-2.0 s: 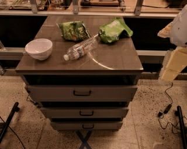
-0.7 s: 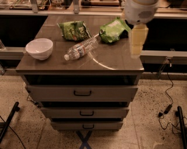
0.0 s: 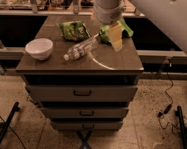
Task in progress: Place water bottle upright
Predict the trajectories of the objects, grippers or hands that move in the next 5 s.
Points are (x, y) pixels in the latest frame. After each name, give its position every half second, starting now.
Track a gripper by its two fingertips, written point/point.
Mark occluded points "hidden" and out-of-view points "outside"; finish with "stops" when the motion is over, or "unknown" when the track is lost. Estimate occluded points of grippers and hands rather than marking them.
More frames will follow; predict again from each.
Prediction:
clear plastic water bottle: (82, 49) (82, 49) (82, 49) (82, 49) (82, 49) (82, 49) (84, 51) (84, 50) (86, 48) (88, 47) (88, 44)
robot gripper with yellow fingers: (118, 51)/(92, 19) (116, 50)/(88, 19) (109, 53)/(82, 27) (100, 58)/(74, 37) (95, 62)/(72, 43) (93, 61)/(73, 45) (88, 59)/(78, 49) (87, 58)/(79, 48) (89, 57)/(82, 47) (90, 56)/(84, 46) (90, 53)/(84, 43)

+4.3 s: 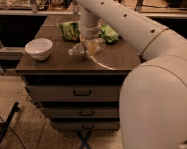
clear plastic water bottle: (88, 47) (88, 45) (88, 42) (89, 39) (96, 33) (104, 31) (106, 35) (107, 37) (106, 36) (105, 37) (104, 37)
robot gripper with yellow fingers: (90, 57)/(84, 47) (90, 54)/(84, 44) (90, 51)/(84, 41) (91, 47)/(85, 36) (95, 42)/(91, 31) (99, 39)/(98, 28) (100, 42)/(100, 31) (99, 43)/(100, 33) (99, 42)/(100, 32) (98, 42)/(99, 33) (97, 42)/(98, 33)

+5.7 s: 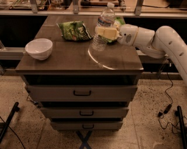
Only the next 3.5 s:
clear plastic water bottle: (104, 28) (104, 31) (104, 33) (103, 39) (101, 40) (98, 41) (100, 42) (98, 42)
robot gripper with yellow fingers: (96, 30)/(98, 23) (96, 34)/(98, 26) (96, 37)/(98, 29) (95, 43)/(97, 34) (93, 47)/(96, 37) (92, 55)/(95, 35) (93, 62)/(97, 35) (93, 61)/(96, 36)

